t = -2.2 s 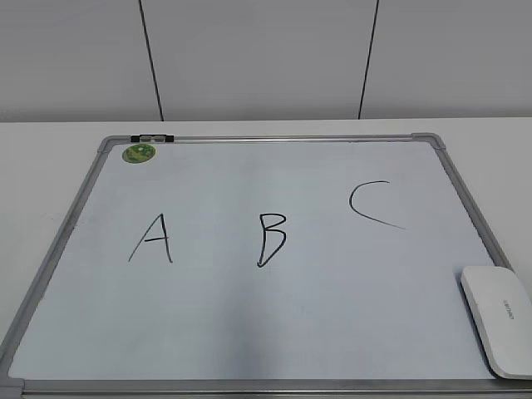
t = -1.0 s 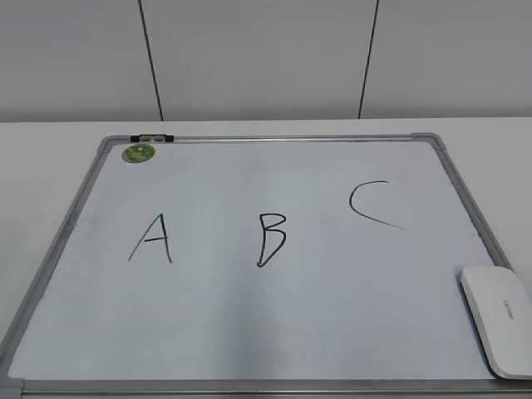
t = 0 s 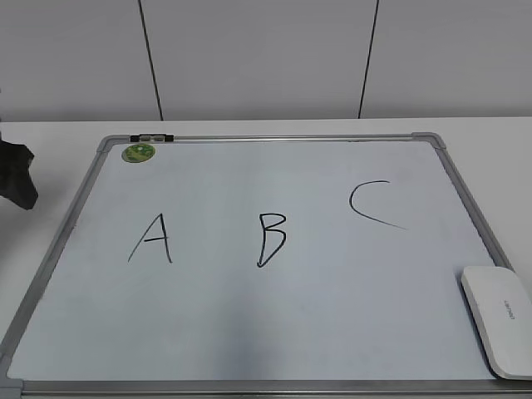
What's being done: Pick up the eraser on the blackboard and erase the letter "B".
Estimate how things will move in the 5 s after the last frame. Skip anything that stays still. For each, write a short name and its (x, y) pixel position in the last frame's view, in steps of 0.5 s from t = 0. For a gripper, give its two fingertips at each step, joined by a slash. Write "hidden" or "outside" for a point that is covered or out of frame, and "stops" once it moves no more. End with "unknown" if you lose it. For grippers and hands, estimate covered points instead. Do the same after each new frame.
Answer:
robot's left gripper: (28, 179)/(69, 180) (72, 199)/(101, 199) (72, 201)/(95, 201) (72, 200)/(95, 201) (81, 201)/(103, 201) (78, 198)/(99, 198) (72, 200)/(93, 199) (76, 213)/(97, 212) (84, 220)/(97, 219) (92, 221)/(94, 220) (93, 221)/(95, 220)

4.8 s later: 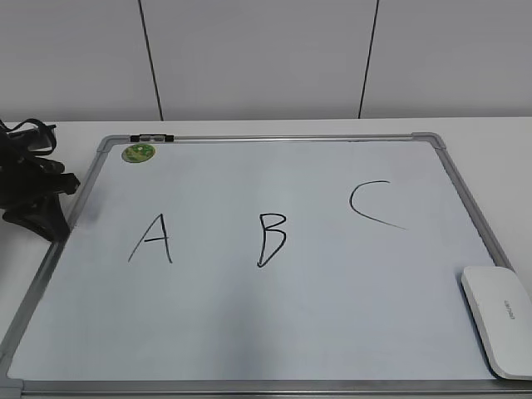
white board eraser: (501, 321) (501, 321) (501, 321) (501, 321) (501, 321) (501, 321) (501, 321) (501, 319) (494, 282) (425, 225) (357, 207)
robot's right gripper: outside outside (527, 326)/outside (497, 323)/outside (482, 322)/outside (480, 323)/outside (479, 332)/outside (484, 332)/outside (486, 311)/outside (397, 222)/(438, 213) (317, 209)/(352, 197)

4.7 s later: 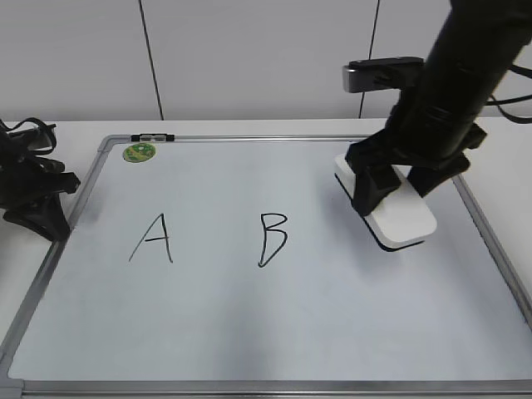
white board eraser: (385, 200) (342, 211) (315, 220) (313, 224) (309, 225) (305, 226) (329, 214) (279, 189) (319, 78) (386, 107) (449, 189)
robot's right gripper: (358, 208)/(398, 198) (307, 212)/(340, 200) (297, 231)/(327, 217) (288, 238)/(317, 220) (242, 269)/(270, 244) (268, 251)/(296, 231) (313, 227)/(342, 208) (245, 218)/(274, 197) (288, 76)/(324, 56) (472, 109)/(519, 98) (471, 210)/(515, 209)

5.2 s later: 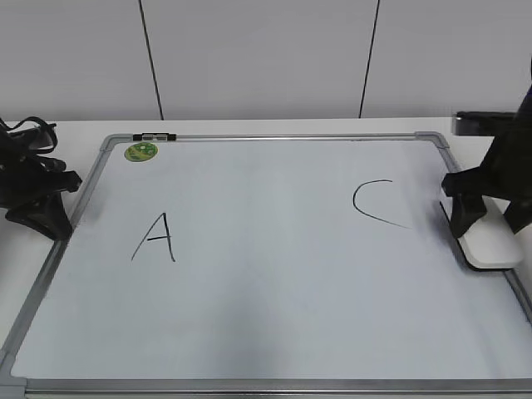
robot's left gripper: (96, 218)/(98, 218) (97, 218)/(99, 218) (93, 219)/(102, 218) (70, 160)/(101, 157) (11, 45)/(51, 41) outside outside outside outside outside outside
robot's right gripper: (457, 233)/(499, 232) (444, 227)/(488, 226) (447, 156)/(495, 155) (470, 84)/(521, 84) outside outside outside outside outside stops

